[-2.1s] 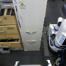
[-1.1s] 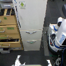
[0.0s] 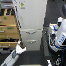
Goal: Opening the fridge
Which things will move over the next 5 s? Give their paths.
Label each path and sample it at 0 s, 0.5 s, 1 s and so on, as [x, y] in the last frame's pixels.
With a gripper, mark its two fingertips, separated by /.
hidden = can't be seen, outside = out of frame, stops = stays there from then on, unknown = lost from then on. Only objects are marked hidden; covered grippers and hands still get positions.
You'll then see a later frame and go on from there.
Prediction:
left gripper: [21, 41]/[26, 46] [21, 37]/[25, 41] [20, 33]/[25, 36] [19, 29]/[24, 31] [18, 25]/[24, 27] [17, 23]/[23, 24] [16, 21]/[22, 22] [16, 20]/[21, 21] [17, 19]/[21, 20] [18, 20]/[20, 20] [18, 20]/[20, 20]

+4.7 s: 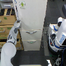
white fridge door: [31, 14] [31, 14] [30, 15] [29, 16] [29, 19] [31, 21] [34, 23] [39, 26] [43, 26] [46, 26] [52, 25]
left gripper: [18, 20]/[20, 20] [18, 21]/[20, 21] [18, 23]/[20, 24] [15, 28]/[16, 29] [8, 39]/[9, 40] [7, 44]/[9, 46] [10, 43]/[13, 46] [22, 35]/[25, 39] [27, 31]/[31, 34] [34, 26]/[38, 30] [40, 23]/[44, 27]

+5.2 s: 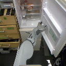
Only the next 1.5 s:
white fridge door: [55, 25] [56, 21] [56, 20] [56, 20]
left gripper: [42, 22]/[46, 26] [47, 21]/[51, 25] [50, 22]/[55, 27] [46, 26]/[51, 31]

